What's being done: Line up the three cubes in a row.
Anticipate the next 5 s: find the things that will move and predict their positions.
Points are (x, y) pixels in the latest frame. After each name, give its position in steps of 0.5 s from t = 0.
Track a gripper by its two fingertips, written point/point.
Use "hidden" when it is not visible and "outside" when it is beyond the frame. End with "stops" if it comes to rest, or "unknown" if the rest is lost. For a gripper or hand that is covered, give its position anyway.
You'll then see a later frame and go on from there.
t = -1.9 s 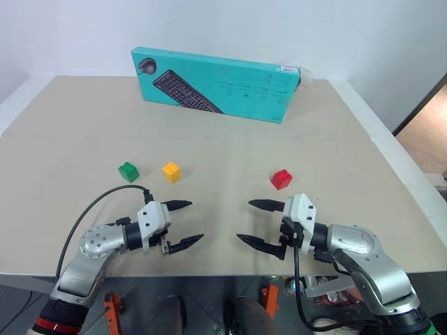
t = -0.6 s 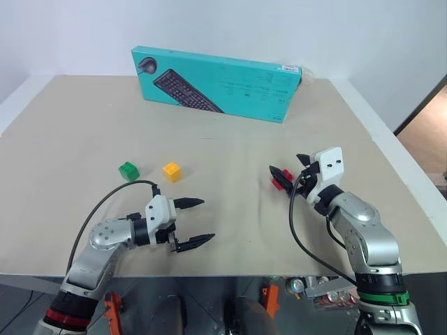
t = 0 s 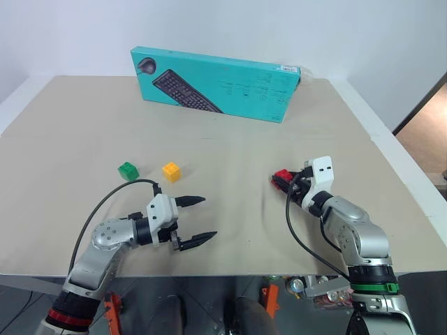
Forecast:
red cube: (281, 179) (265, 181) (249, 191) (234, 201) stops
green cube: (129, 172) (129, 172) (129, 172) (129, 172) (129, 172) (129, 172) (130, 174) (135, 183) (141, 192) (189, 204) (204, 205)
left gripper: (205, 199)/(217, 232) (203, 193)/(218, 223) (199, 195)/(215, 224) (196, 196)/(212, 225) (189, 192)/(206, 219) (152, 172)/(177, 191) (111, 162)/(136, 176) (125, 173)/(144, 186) (140, 184)/(151, 195) (191, 193)/(197, 208) (207, 194)/(212, 210)
right gripper: (288, 172)/(272, 176) (268, 173)/(254, 183) (250, 182)/(240, 195) (231, 190)/(226, 206) (224, 187)/(222, 210) (221, 167)/(214, 196) (223, 160)/(212, 190) (230, 161)/(218, 193) (237, 162)/(225, 195) (242, 177)/(235, 213) (244, 181)/(236, 217)

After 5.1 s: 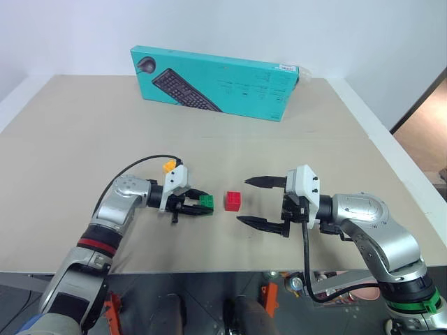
yellow cube: (171, 172) (171, 172) (171, 172) (171, 172) (171, 172) (171, 176) (171, 187) (171, 198) (176, 204) stops
left gripper: (209, 195)/(213, 210) (208, 192)/(212, 207) (207, 192)/(211, 210) (191, 171)/(198, 195) (166, 149)/(185, 167) (166, 159)/(184, 174) (170, 173)/(182, 189) (174, 188)/(181, 204) (179, 195)/(185, 212) (180, 196)/(185, 215) (177, 181)/(182, 206)

